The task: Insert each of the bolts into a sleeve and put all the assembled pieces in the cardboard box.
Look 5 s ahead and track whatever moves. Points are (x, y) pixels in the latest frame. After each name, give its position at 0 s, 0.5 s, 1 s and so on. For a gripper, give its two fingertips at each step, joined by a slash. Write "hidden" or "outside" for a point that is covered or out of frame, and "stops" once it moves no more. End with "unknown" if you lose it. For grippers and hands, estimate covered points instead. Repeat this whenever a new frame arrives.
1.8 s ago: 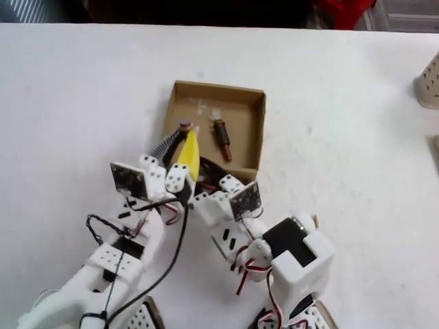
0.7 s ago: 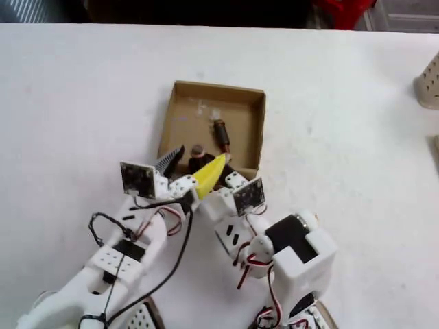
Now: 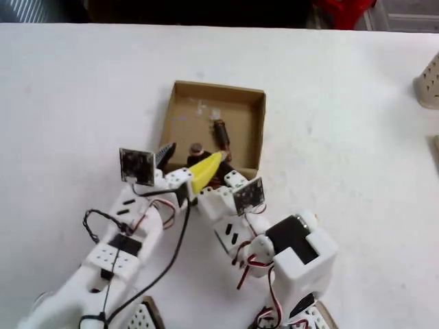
copper bolt: (196, 154) (196, 155) (204, 152) (230, 136) (240, 127) (238, 111) (236, 112) (237, 137) (237, 138) (238, 138) hidden
black sleeve: (196, 154) (196, 155) (204, 152) (230, 136) (240, 127) (238, 109) (235, 109) (235, 131) (235, 132) (235, 132) hidden
left gripper: (175, 143)/(224, 152) (151, 128)/(187, 127) (113, 145)/(119, 145) (115, 188)/(121, 188) (121, 205)/(127, 207) (121, 206)/(127, 207) (121, 206)/(127, 207) (121, 206)/(127, 207) (122, 206)/(128, 207) (115, 208)/(121, 209) (95, 212)/(101, 212)
right gripper: (191, 158)/(202, 153) (191, 158)/(203, 153) (198, 155)/(211, 151) (224, 138)/(237, 136) (234, 130)/(247, 127) (232, 114)/(245, 112) (230, 115)/(242, 111) (229, 134)/(241, 130) (228, 134)/(244, 129) (217, 147)/(232, 139) (187, 184)/(199, 172)

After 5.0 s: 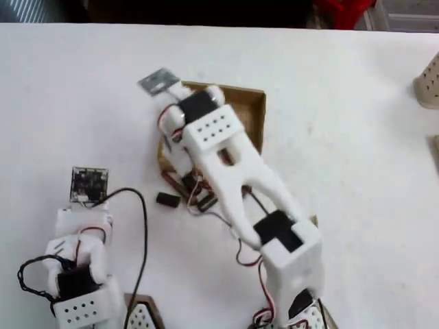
left gripper: (95, 212)/(101, 212) (95, 212)/(100, 213) (95, 212)/(100, 213) (95, 212)/(100, 213) (95, 212)/(100, 213) (95, 212)/(100, 213) (95, 212)/(100, 213) (95, 212)/(101, 213) (97, 212)/(102, 212) (103, 211)/(108, 212) (131, 207)/(140, 217)
right gripper: (187, 184)/(199, 172) (170, 211)/(178, 195) (168, 209)/(174, 191) (166, 207)/(171, 191) (168, 207)/(171, 194) (178, 209)/(182, 197) (208, 203)/(215, 194) (238, 196)/(248, 190) (270, 195)/(282, 191) (307, 213)/(319, 212) (318, 226)/(331, 225)

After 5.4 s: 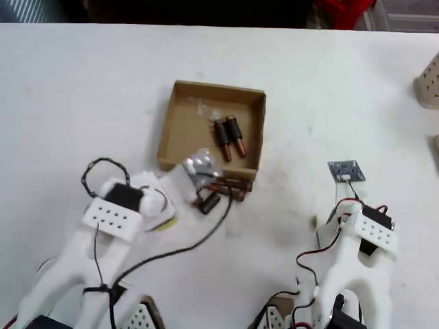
copper bolt: (181, 192) hidden hidden hidden hidden hidden (132, 199) stops
left gripper: (154, 204)/(165, 221) (165, 195)/(167, 216) (184, 188)/(185, 214) (185, 182)/(185, 208) (174, 181)/(179, 203) (155, 181)/(166, 199) (136, 182)/(154, 195) (127, 185)/(146, 196) (126, 186)/(145, 198) (127, 185)/(147, 195) (129, 184)/(147, 193)
right gripper: (328, 237)/(340, 236) (327, 237)/(340, 236) (327, 237)/(340, 236) (327, 237)/(339, 236) (327, 237)/(339, 236) (327, 237)/(339, 236) (327, 237)/(339, 236) (326, 238)/(338, 236) (323, 242)/(336, 239) stops

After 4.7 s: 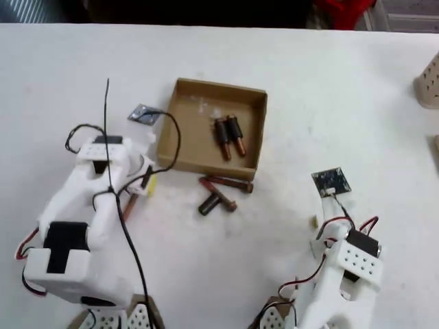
black sleeve: hidden hidden hidden hidden hidden hidden hidden (296, 190) (247, 173) (232, 169) (224, 166)
copper bolt: (132, 202) (133, 202) (133, 202) (132, 202) (132, 201) (132, 201) (130, 202) (124, 204) stops
left gripper: (128, 184)/(148, 193) (130, 184)/(146, 192) (131, 184)/(145, 192) (131, 184)/(144, 191) (131, 185)/(144, 191) (131, 185)/(142, 191) (129, 186)/(140, 191) (123, 189)/(134, 192) stops
right gripper: (322, 245)/(334, 242) (320, 242)/(333, 239) (320, 241)/(332, 238) (319, 241)/(332, 238) (319, 241)/(331, 238) (319, 240)/(331, 237) (314, 229)/(326, 227) (290, 194)/(303, 192) (241, 177)/(254, 173) (225, 173)/(238, 168) (217, 170)/(231, 165)

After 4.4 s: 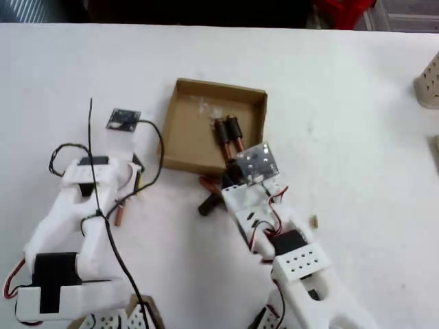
black sleeve: (233, 169) (226, 167) (219, 164) (211, 162) (202, 173) (198, 178) stops
copper bolt: (122, 204) (122, 204) (121, 203) (121, 203) (121, 203) hidden hidden hidden (160, 113) (166, 125) (178, 144)
left gripper: (121, 189)/(132, 192) (121, 189)/(132, 192) (121, 189)/(131, 191) (121, 188)/(131, 191) (121, 188)/(131, 191) (117, 178)/(128, 181) (112, 162)/(123, 163) (113, 135)/(124, 136) (142, 113)/(155, 114) (160, 117)/(174, 118) (171, 139)/(187, 140)
right gripper: (226, 173)/(239, 169) (219, 171)/(232, 166) (211, 168)/(225, 163) (204, 165)/(218, 160) (195, 176)/(209, 171) (191, 181)/(205, 175) stops

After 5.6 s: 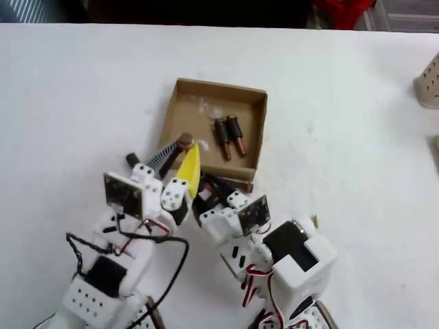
copper bolt: (187, 146) (204, 143) (203, 147) (202, 150) (201, 154) (201, 159) (199, 167) (199, 174) (199, 178) stops
left gripper: (180, 142)/(196, 143) (199, 136)/(214, 141) (198, 141)/(212, 145) (197, 145)/(211, 149) (195, 149)/(209, 153) (196, 154)/(209, 159) (193, 164)/(206, 168) (189, 165)/(223, 178) (188, 162)/(235, 181) (187, 153)/(237, 174) (185, 145)/(237, 166)

